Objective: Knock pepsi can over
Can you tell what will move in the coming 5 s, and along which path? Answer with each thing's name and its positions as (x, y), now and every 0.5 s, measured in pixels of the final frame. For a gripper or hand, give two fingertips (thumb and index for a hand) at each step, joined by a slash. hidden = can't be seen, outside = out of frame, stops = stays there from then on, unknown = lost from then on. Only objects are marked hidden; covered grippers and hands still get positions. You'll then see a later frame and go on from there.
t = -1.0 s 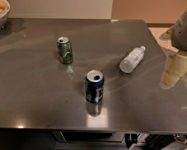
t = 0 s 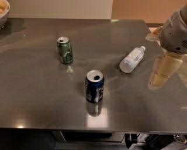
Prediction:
blue Pepsi can: (95, 86) (95, 86) (95, 86) (95, 86) (95, 86) (95, 86) (95, 86) (94, 85) (95, 83) (100, 79) (109, 71)
robot gripper: (152, 88)/(146, 38) (138, 90)/(133, 42) (125, 92)/(119, 46) (114, 94)/(109, 50) (109, 96)/(105, 54) (104, 100)/(99, 57) (100, 102)/(95, 59) (94, 93)/(91, 69) (93, 89)/(90, 71) (98, 84)/(96, 66) (105, 76)/(103, 58)
human hand on the left: outside outside outside outside outside outside outside outside outside (73, 4)/(71, 6) (132, 10)/(130, 13)

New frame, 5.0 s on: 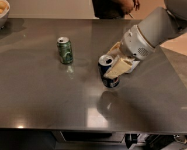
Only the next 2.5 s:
blue Pepsi can: (109, 71) (115, 70) (119, 73) (121, 76) (121, 78) (120, 79)
robot gripper: (105, 76)/(103, 58) (111, 75)/(109, 57) (115, 78)/(113, 60) (118, 82)/(115, 64) (118, 85)/(116, 67) (118, 86)/(116, 68)

